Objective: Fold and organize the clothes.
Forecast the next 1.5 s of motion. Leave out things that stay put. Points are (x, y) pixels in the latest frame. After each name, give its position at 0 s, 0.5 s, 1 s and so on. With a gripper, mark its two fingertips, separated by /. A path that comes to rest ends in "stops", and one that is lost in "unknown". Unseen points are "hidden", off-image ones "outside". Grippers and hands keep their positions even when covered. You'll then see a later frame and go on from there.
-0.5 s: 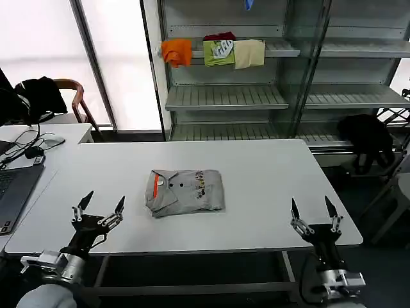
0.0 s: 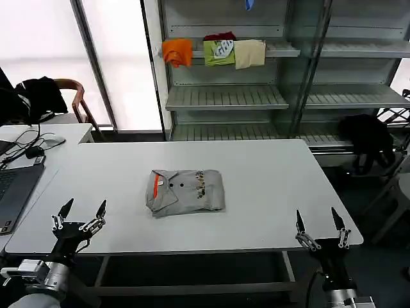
robot's left gripper: (77, 198)/(104, 198) (67, 203)/(96, 203) (61, 207)/(90, 205) (59, 206)/(89, 205)

